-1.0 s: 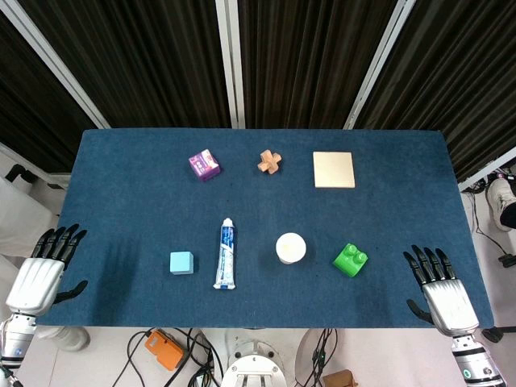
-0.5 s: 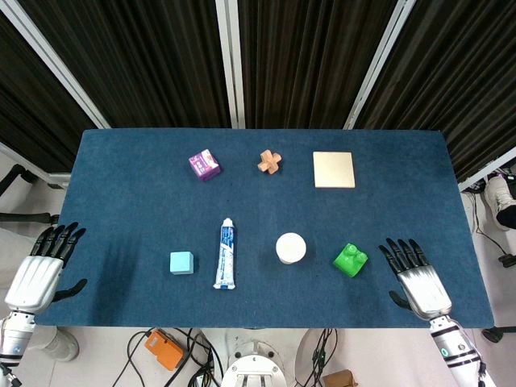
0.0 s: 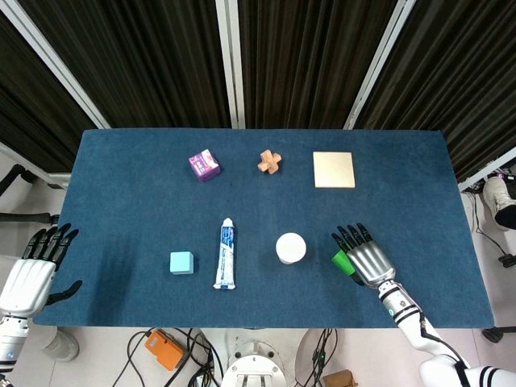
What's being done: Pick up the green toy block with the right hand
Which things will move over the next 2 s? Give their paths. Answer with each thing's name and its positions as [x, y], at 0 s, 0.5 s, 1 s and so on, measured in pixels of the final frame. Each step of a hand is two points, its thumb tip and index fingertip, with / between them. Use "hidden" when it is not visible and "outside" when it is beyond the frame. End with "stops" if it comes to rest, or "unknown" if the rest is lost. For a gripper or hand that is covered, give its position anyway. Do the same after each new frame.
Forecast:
green toy block: [348, 259] [343, 248] [291, 213] [273, 210] [272, 211]
left robot hand: [81, 282]/[77, 231] [83, 282]/[80, 231] [77, 276]/[72, 224] [74, 272]/[69, 219] [76, 272]/[72, 220]
right robot hand: [352, 276]/[333, 235] [346, 263]/[335, 234] [291, 228]/[283, 198] [274, 226]/[261, 190] [320, 233]/[309, 191]

